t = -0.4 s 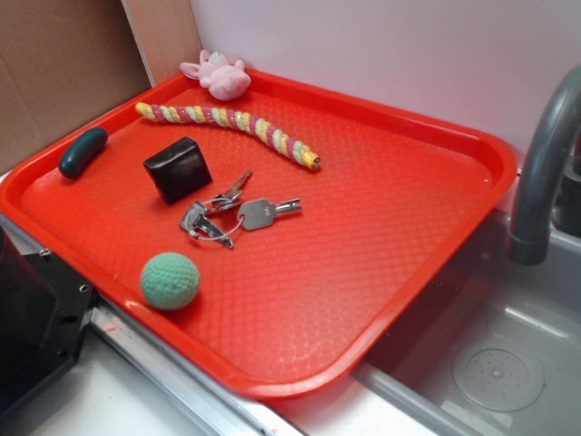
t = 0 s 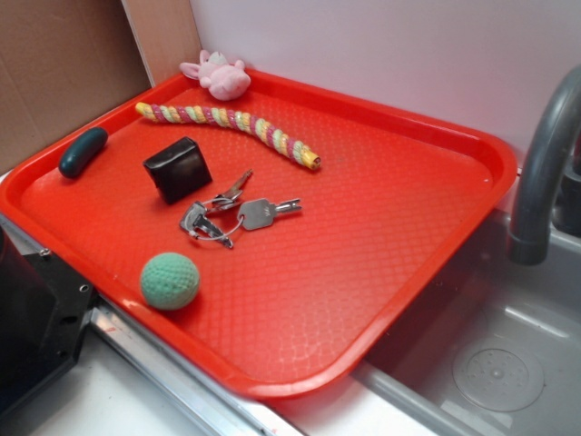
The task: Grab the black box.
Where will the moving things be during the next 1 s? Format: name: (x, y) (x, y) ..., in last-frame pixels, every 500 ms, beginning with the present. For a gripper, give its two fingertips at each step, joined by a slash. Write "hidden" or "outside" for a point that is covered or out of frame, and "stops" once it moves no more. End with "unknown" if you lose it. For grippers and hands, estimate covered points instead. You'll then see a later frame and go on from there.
robot's right gripper: outside (111, 50)/(157, 72) (142, 138)/(175, 168)

